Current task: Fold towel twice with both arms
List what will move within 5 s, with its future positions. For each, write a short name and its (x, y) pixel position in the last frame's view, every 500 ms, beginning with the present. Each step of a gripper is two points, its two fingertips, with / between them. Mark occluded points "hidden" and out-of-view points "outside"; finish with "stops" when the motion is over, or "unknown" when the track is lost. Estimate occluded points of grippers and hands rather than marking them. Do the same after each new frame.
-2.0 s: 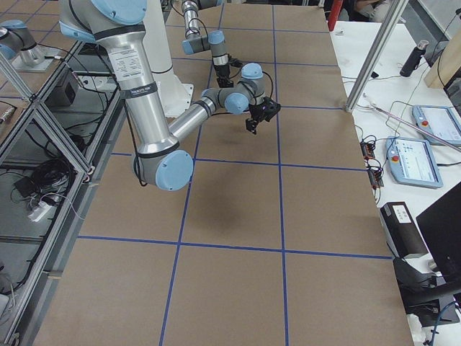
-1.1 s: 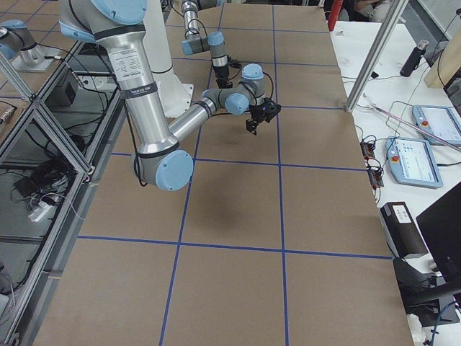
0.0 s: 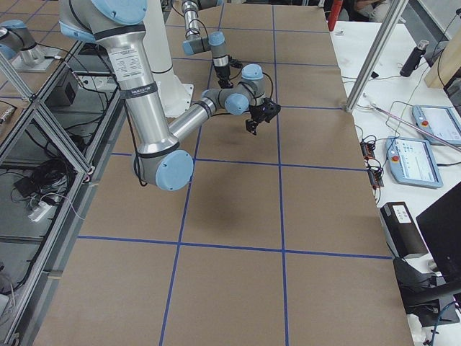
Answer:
robot's left gripper: (229, 98)/(229, 98) (229, 97)/(229, 97) (237, 94)/(237, 94) (257, 94)/(257, 94) (269, 93)/(269, 93) (271, 94)/(271, 94) (271, 93)/(276, 93) (267, 90)/(279, 92) (265, 91)/(276, 93) (264, 93)/(275, 95) (266, 98)/(277, 99)
robot's right gripper: (267, 123)/(255, 134) (267, 123)/(255, 134) (267, 124)/(255, 135) (267, 127)/(255, 138) (267, 128)/(255, 139) (267, 129)/(254, 139) (266, 128)/(254, 138) (266, 125)/(254, 136) (267, 126)/(255, 137) (267, 128)/(255, 139) (267, 133)/(255, 144)

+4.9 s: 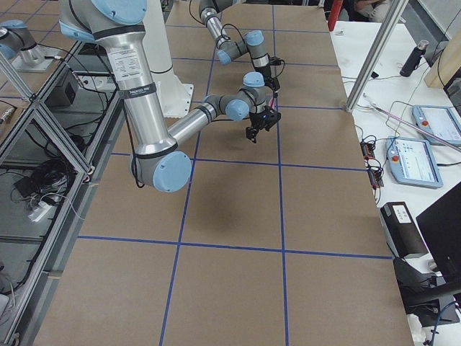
robot's left gripper: (265, 97)/(277, 98) (266, 99)/(277, 101) (265, 99)/(277, 101) (262, 95)/(273, 97) (261, 91)/(272, 94) (259, 94)/(271, 97) (258, 94)/(269, 97) (257, 94)/(268, 97) (256, 94)/(267, 97) (254, 95)/(265, 98) (250, 96)/(261, 99)

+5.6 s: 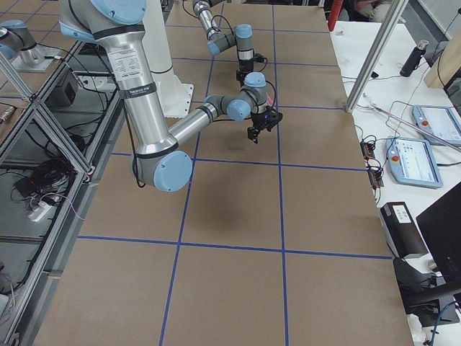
robot's left gripper: (242, 87)/(252, 90) (241, 79)/(251, 83) (239, 74)/(248, 77) stops
robot's right gripper: (269, 129)/(257, 140) (275, 112)/(264, 125) (279, 98)/(271, 111) (276, 98)/(273, 111) (275, 97)/(272, 108) (275, 97)/(271, 107) (276, 101)/(273, 110) (274, 102)/(271, 109) (273, 103)/(271, 109) (273, 104)/(271, 108) (272, 107)/(272, 107)

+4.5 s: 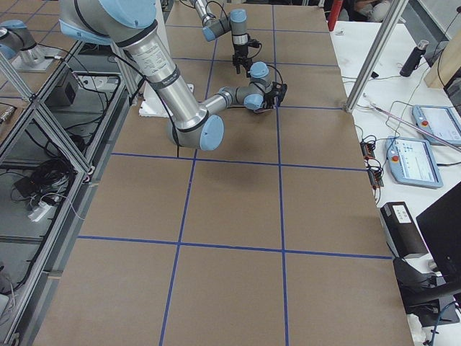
robot's left gripper: (239, 74)/(248, 77) (239, 74)/(248, 78) (239, 74)/(248, 78) (239, 75)/(248, 78) (239, 75)/(248, 78) (239, 75)/(248, 78) (239, 74)/(248, 78) (246, 67)/(256, 69) (258, 48)/(265, 51) (261, 26)/(263, 31) (259, 10)/(256, 18)
robot's right gripper: (273, 104)/(271, 108) (272, 106)/(272, 107) (272, 103)/(272, 104) (274, 103)/(274, 103) (276, 103)/(276, 103) (278, 103)/(278, 103) (281, 99)/(278, 107) (286, 96)/(281, 110) (286, 109)/(281, 124) (283, 138)/(281, 155) (273, 176)/(274, 197)

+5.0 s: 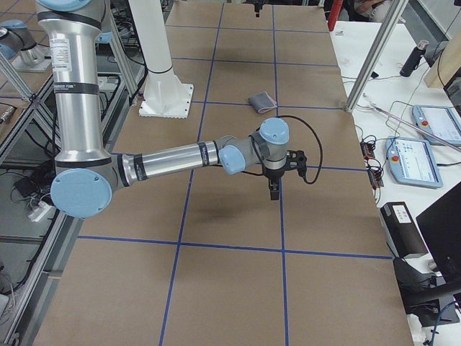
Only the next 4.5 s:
robot's left gripper: (259, 10)/(256, 17) (257, 3)/(255, 10) stops
robot's right gripper: (272, 177)/(274, 198) (260, 195)/(263, 217) (259, 195)/(262, 217) (256, 196)/(259, 219) (255, 197)/(257, 220) (253, 195)/(255, 218) (253, 197)/(255, 220) (250, 202)/(250, 225) (252, 203)/(252, 227) (253, 207)/(253, 231)

